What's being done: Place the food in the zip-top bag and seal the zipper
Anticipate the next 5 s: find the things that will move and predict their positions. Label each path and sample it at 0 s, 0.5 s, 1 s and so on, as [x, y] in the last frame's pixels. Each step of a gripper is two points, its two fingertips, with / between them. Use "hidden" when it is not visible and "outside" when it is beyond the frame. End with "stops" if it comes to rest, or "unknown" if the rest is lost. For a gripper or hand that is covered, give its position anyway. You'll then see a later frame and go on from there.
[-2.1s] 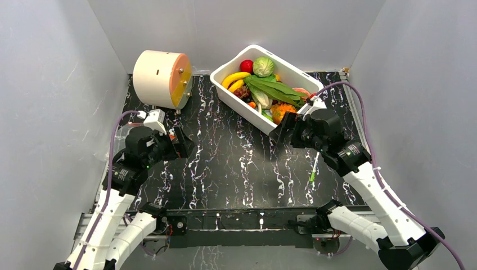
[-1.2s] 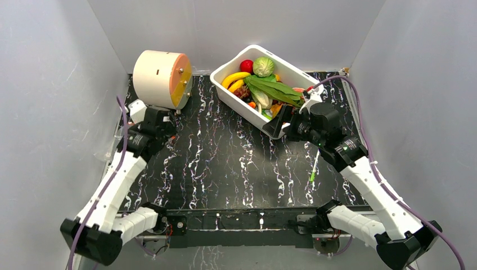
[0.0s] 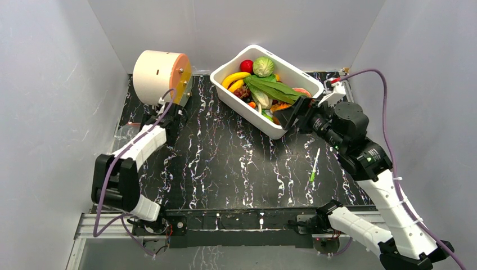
clear zip-top bag with orange zipper: [143, 140] [143, 139] [157, 147] [176, 140] [199, 142] [207, 149] [209, 152] [212, 151] [215, 150] [220, 151] [217, 143]
robot's left gripper: [140, 139]/[160, 143] [152, 143]/[157, 144] [167, 141]/[167, 141] [184, 134]/[184, 134] [199, 133]/[199, 133] [205, 143]/[205, 143] [207, 147]/[207, 147] [207, 148]/[207, 148] [198, 136]/[206, 145] [198, 126]/[207, 126] [194, 129]/[205, 129]
robot's right gripper: [274, 113]/[293, 113] [284, 110]/[304, 109] [281, 116]/[300, 116] [268, 122]/[285, 125] [261, 122]/[272, 130] [246, 124]/[254, 132] [232, 119]/[239, 126] [229, 128]/[232, 131] [229, 129]/[229, 129] [217, 136]/[217, 136] [215, 125]/[215, 125]

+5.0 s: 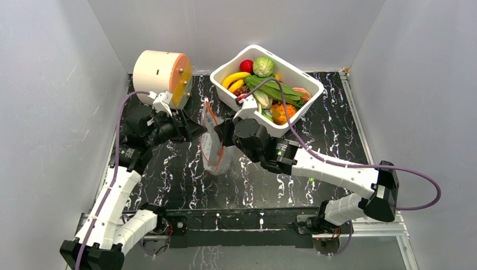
clear zip-top bag with orange zipper: [217, 142] [218, 136] [210, 137] [202, 137] [194, 138] [195, 140] [198, 145] [200, 146] [200, 146] [200, 146] [198, 142]
robot's left gripper: [195, 129]/[205, 129] [199, 130]/[201, 130] [187, 126]/[187, 126] [186, 131]/[186, 131] [183, 128]/[183, 128] [181, 128]/[181, 128] [191, 138]/[191, 138] stops
robot's right gripper: [215, 127]/[215, 127] [214, 124]/[214, 124] [227, 137]/[227, 137] [228, 143]/[230, 143] [213, 140]/[227, 135] [235, 115]/[251, 108] [256, 105]/[270, 97] [260, 94]/[276, 82] [264, 94]/[278, 81] [268, 92]/[277, 84] [268, 89]/[272, 85]

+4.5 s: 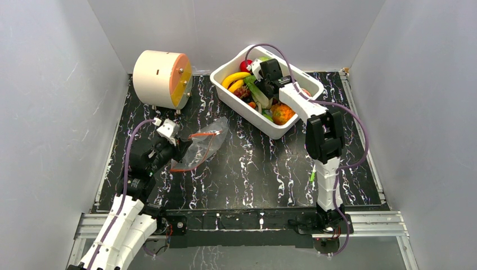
clear zip-top bag with orange zipper: [200, 146] [198, 142] [198, 135] [199, 123] [200, 125] [201, 130] [201, 130] [201, 125] [198, 118] [196, 117] [196, 122]
long green leafy vegetable: [275, 90] [273, 94] [266, 105] [251, 127] [235, 144] [219, 160] [208, 168] [206, 164] [207, 153] [211, 145] [213, 142]
robot's left gripper: [192, 140]/[192, 140] [188, 138]/[188, 138] [186, 125]/[186, 125] [186, 115]/[186, 115] [190, 120]/[190, 120] [193, 127]/[193, 127] [195, 131]/[195, 131] [201, 135]/[201, 135] [205, 140]/[205, 140] stops
robot's right gripper: [270, 91]/[274, 86] [269, 84]/[273, 81] [262, 92]/[266, 91] [248, 124]/[250, 123] [226, 144]/[228, 145] [206, 157]/[208, 159] [205, 160]/[207, 162] [205, 151]/[207, 153] [209, 141]/[212, 143] [208, 135]/[211, 137] [207, 137]/[213, 140]

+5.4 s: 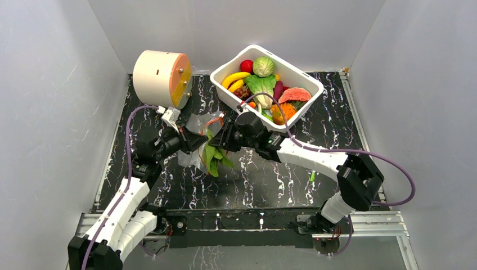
clear zip-top bag with orange zipper: [202, 140] [205, 140] [207, 135] [209, 124] [211, 132] [211, 146] [209, 143] [207, 138] [204, 138] [206, 138] [210, 140]
long green leafy vegetable: [214, 154] [217, 153] [215, 143] [214, 133] [213, 140] [212, 154] [212, 150] [208, 148] [204, 146] [205, 144] [210, 146]
robot's left gripper: [208, 137]/[208, 137] [208, 137]/[208, 137] [209, 136]/[209, 136] [210, 133]/[210, 133] [208, 129]/[208, 129] [207, 129]/[207, 129] [207, 130]/[207, 130] [196, 121]/[196, 121] [193, 128]/[193, 128] [194, 125]/[194, 125] [198, 125]/[198, 125]
robot's right gripper: [210, 144]/[214, 145] [217, 141]/[218, 142] [215, 129]/[216, 130] [216, 119]/[217, 119] [212, 117]/[218, 120] [219, 124]/[229, 125] [226, 136]/[233, 136] [224, 126]/[224, 126] [219, 130]/[219, 130] [221, 125]/[230, 125] [254, 90]/[268, 91]

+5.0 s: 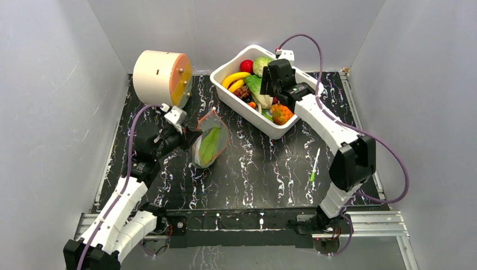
long green leafy vegetable: [209, 145] [211, 151] [211, 153] [211, 153] [211, 154] [210, 154] [209, 155] [210, 154] [213, 149] [211, 148] [208, 152]
purple sweet potato: [277, 92] [277, 92] [277, 92] [277, 92] [277, 92] [278, 92] [280, 90] [271, 94] [244, 112] [222, 132] [216, 145]
robot's right gripper: [265, 87]/[278, 88] [271, 88]/[281, 87] [281, 81]/[287, 81] [276, 85]/[284, 86] [275, 84]/[282, 85] [277, 84]/[283, 85] [284, 82]/[290, 84] [265, 85]/[272, 86] [239, 108]/[245, 109] [218, 123]/[224, 123] [215, 128]/[224, 129]

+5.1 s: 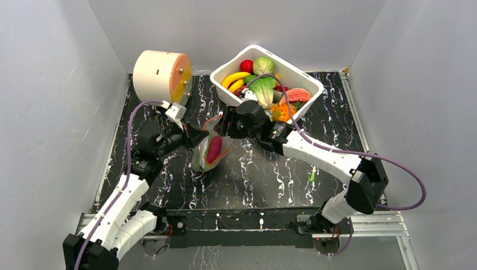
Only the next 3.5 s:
clear zip-top bag with orange zipper: [211, 144] [211, 143] [212, 138] [210, 146] [209, 153] stops
purple sweet potato: [214, 148] [219, 143] [220, 140] [217, 147] [215, 152] stops
robot's left gripper: [208, 132]/[208, 132] [207, 135]/[207, 135] [205, 124]/[205, 124] [204, 137]/[204, 137] [205, 144]/[205, 144] stops
robot's right gripper: [215, 128]/[224, 129] [221, 121]/[231, 120] [244, 95]/[256, 94] [258, 91]/[271, 89] [264, 93]/[277, 90] [257, 94]/[273, 89] [259, 98]/[270, 94] [265, 95]/[269, 93]

